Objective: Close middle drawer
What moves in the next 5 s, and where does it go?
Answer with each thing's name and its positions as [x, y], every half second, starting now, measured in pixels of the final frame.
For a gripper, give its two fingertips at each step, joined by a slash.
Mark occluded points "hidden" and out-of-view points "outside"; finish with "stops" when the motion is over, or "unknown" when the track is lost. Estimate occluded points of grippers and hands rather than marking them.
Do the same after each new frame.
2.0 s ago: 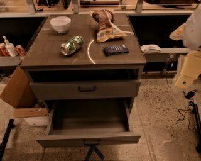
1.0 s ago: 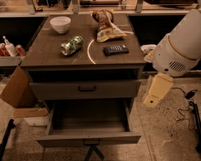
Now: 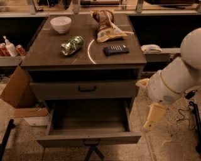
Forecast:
robot gripper: [136, 84]/[144, 131] [132, 93]/[142, 138] [127, 102]/[138, 145] [120, 111]/[133, 151] [118, 117]/[130, 154] [116, 121]/[128, 156] [117, 133]/[123, 153] [119, 144]/[121, 150] [119, 149]/[121, 152] [119, 150]/[120, 153] [117, 150]/[119, 153]

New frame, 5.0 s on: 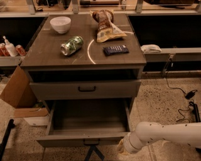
gray drawer with black handle: [90, 122] [90, 122] [90, 122] [90, 120] [90, 118] [90, 117] [90, 116] [90, 115] [90, 113] [90, 111] [90, 109]
robot gripper: [117, 150]/[119, 153] [117, 148]/[118, 151] [116, 147]/[117, 149] [116, 144]/[117, 147] [115, 142]/[116, 145] [115, 140]/[116, 143] [115, 137]/[116, 140] [113, 135]/[114, 137] [111, 131]/[112, 134] [110, 128]/[111, 131] [108, 125]/[110, 128]

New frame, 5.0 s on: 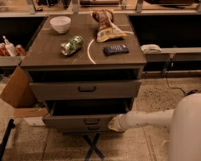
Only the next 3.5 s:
gray drawer with black handle: [90, 109] [90, 108] [90, 106] [90, 105] [90, 104] stops
robot gripper: [108, 125]/[110, 128] [109, 122]/[110, 125] [110, 119]/[111, 122] [111, 118]/[112, 120] [112, 116]/[113, 119] [113, 115]/[114, 118] [113, 114]/[115, 117] [114, 117]/[116, 120]

